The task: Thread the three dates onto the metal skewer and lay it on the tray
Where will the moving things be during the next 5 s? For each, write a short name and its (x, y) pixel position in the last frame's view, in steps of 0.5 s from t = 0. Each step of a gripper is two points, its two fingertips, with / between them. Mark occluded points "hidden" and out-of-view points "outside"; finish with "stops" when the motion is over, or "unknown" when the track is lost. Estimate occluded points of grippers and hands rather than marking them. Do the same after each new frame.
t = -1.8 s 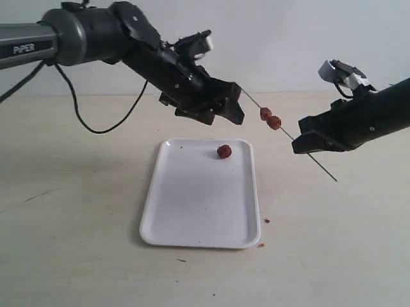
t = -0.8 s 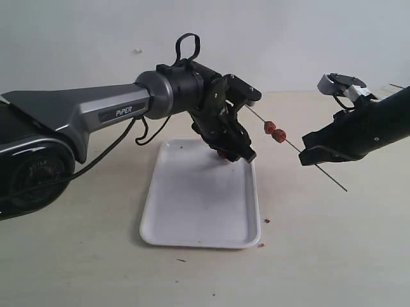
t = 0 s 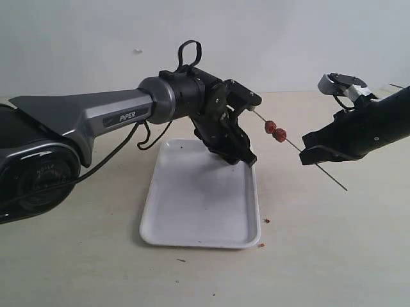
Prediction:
thin metal skewer: (293, 145) (293, 144) (293, 144) (294, 144) (292, 150) (281, 159) (261, 149) (241, 134) (227, 136) stops
red date: hidden hidden hidden hidden hidden hidden (187, 76) (174, 61) (170, 64) (171, 64) (173, 65)
red date: (270, 127) (271, 127) (271, 127) (271, 126) (269, 133) (256, 141) (235, 127) (217, 110) (204, 111) stops
red date: (279, 135) (280, 135) (280, 134) (280, 134) (278, 141) (266, 150) (246, 138) (228, 122) (215, 124) stops
robot's left gripper: (217, 145)/(238, 162) (220, 149)/(235, 161) (220, 150)/(234, 161) (223, 144)/(232, 150) (224, 133)/(236, 139) (210, 107)/(222, 107) (179, 74)/(185, 65) (178, 71)/(181, 60) (172, 70)/(174, 58) (171, 70)/(173, 58) (175, 71)/(177, 59)
robot's right gripper: (300, 161)/(301, 160) (301, 160)/(302, 160) (301, 160)/(302, 160) (301, 160)/(302, 160) (299, 162)/(300, 162) (297, 182)/(298, 182) (269, 170)/(270, 170) (250, 148)/(251, 148) (234, 158)/(235, 158) stops

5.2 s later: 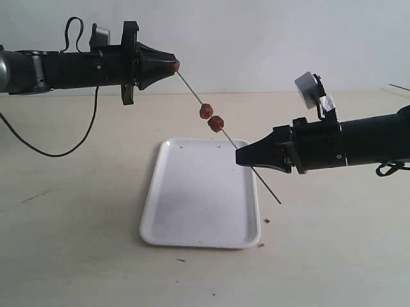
thin metal skewer: (227, 136) (229, 136) (219, 130) (206, 118) (193, 91) (193, 84) (194, 84) (196, 87) (197, 85) (201, 81) (202, 85)
red date: (174, 65) (181, 67) (181, 67) (180, 66) (181, 61) (181, 61) (183, 62) (183, 67) (183, 67) (186, 62) (186, 67)
red date: (206, 111) (208, 113) (201, 107) (191, 95) (182, 72) (184, 69) (186, 71) (187, 75) (188, 74) (191, 70) (190, 74)
red date: (216, 123) (218, 125) (209, 119) (197, 107) (187, 81) (188, 76) (191, 81) (194, 84) (195, 83) (199, 78) (199, 83)
robot's left gripper: (175, 71)/(177, 59) (183, 73)/(186, 61) (183, 73)/(186, 61) (182, 72)/(185, 60) (184, 68)/(186, 56) (184, 76)/(189, 52) (181, 75)/(184, 46) (166, 101)/(166, 101) (163, 128)/(163, 128) (136, 125)/(136, 125) (125, 171)/(125, 171)
robot's right gripper: (235, 157)/(235, 157) (236, 158)/(236, 158) (237, 148)/(237, 148) (202, 142)/(202, 142) (194, 106)/(194, 107) (194, 102)/(195, 103) (196, 102)/(197, 103) (201, 106)/(202, 106) (202, 97)/(203, 97) (207, 102)/(208, 102) (210, 107)/(211, 107)

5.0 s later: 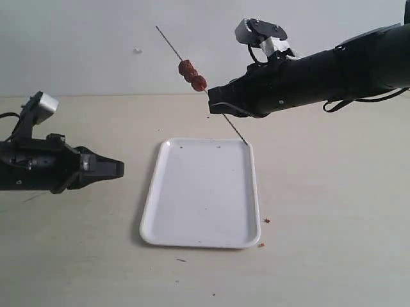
thin metal skewer: (202, 85) (199, 81) (199, 84) (210, 100) (222, 145) (212, 158) (211, 175) (209, 184) (205, 183) (202, 187) (201, 189)
red date: (186, 67) (183, 63) (182, 67) (194, 83) (212, 125) (207, 136) (209, 153) (207, 163) (201, 162) (197, 163) (195, 164)
red date: (190, 74) (188, 71) (188, 74) (199, 90) (214, 131) (207, 143) (208, 160) (206, 170) (201, 169) (197, 172) (196, 173)
red date: (199, 83) (197, 79) (197, 82) (207, 98) (218, 138) (211, 151) (211, 168) (211, 178) hidden hidden hidden
robot's left gripper: (125, 171)/(125, 171) (124, 185)/(124, 185) stops
robot's right gripper: (210, 107)/(211, 107) (208, 104)/(209, 104) (209, 106)/(210, 106) (219, 122)/(220, 122) (215, 170)/(216, 170) (210, 174)/(211, 174) (216, 200)/(217, 200) (204, 200)/(229, 203) (201, 195)/(226, 196) (198, 193)/(236, 194) (212, 182)/(218, 181)

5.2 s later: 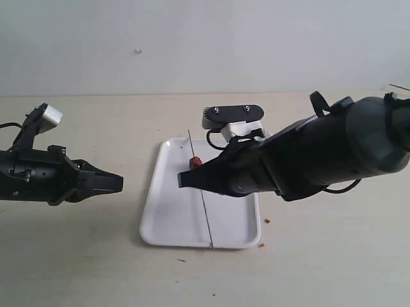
robot's left gripper: (124, 185)/(124, 185) (124, 185)/(124, 185) (124, 185)/(124, 185) (123, 176)/(123, 176) (71, 105)/(71, 105) outside outside outside outside outside outside
robot's right gripper: (214, 180)/(214, 180) (259, 133)/(259, 132) (362, 143)/(362, 143) (383, 142)/(384, 142) (383, 142)/(384, 142) (384, 144)/(384, 144) stops

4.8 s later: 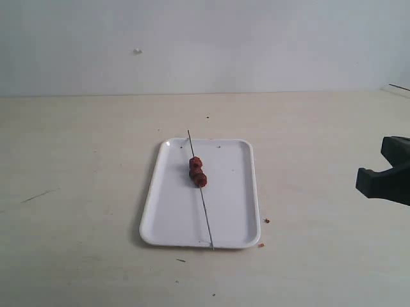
robot's right gripper: (384, 146)/(384, 146) (384, 146)/(384, 146) (384, 146)/(384, 146) (384, 146)/(384, 146) (384, 146)/(384, 146) (384, 146)/(384, 146) (384, 146)/(384, 146) outside outside outside outside

